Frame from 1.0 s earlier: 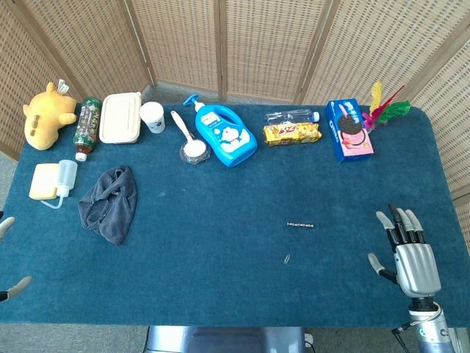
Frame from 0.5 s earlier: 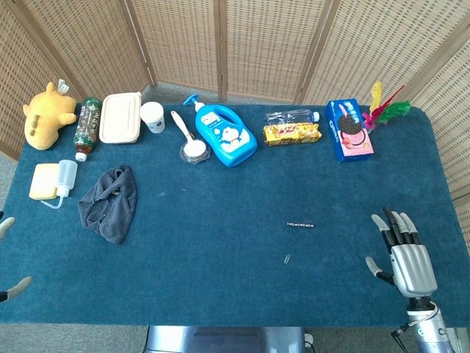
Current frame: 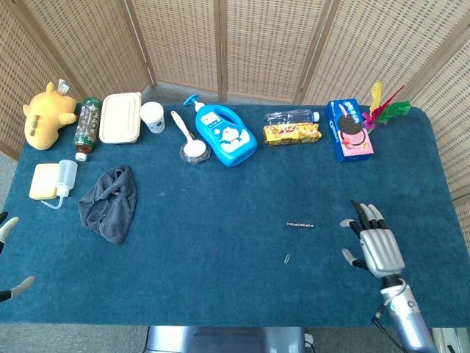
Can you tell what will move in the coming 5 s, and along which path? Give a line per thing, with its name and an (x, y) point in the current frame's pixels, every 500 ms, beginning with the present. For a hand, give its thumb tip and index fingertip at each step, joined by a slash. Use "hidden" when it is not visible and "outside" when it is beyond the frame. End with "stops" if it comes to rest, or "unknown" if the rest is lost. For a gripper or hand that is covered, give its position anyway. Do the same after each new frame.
right robot hand: (344, 250)/(342, 224) (322, 236)/(321, 221) (317, 231)/(317, 216) (316, 232)/(317, 219) (316, 231)/(316, 219) (316, 231)/(317, 220) (316, 229)/(317, 221) (316, 229)/(315, 219) (311, 229)/(311, 221) stops

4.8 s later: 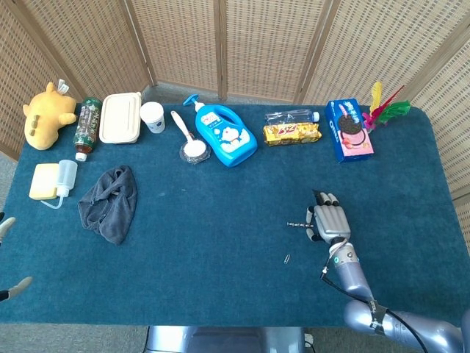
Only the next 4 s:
silver magnetic bead rod: (300, 225) (300, 224) (301, 224) (305, 227) (308, 233) (314, 240) (322, 246) (328, 252) (320, 256)
right robot hand: (308, 229)/(308, 223) (306, 229)/(308, 224) (308, 229)/(309, 224) (312, 231)/(313, 225) (317, 236)/(317, 231) (322, 244)/(322, 238) (329, 249)/(329, 243) (334, 255)/(334, 249) (327, 259)/(327, 253)

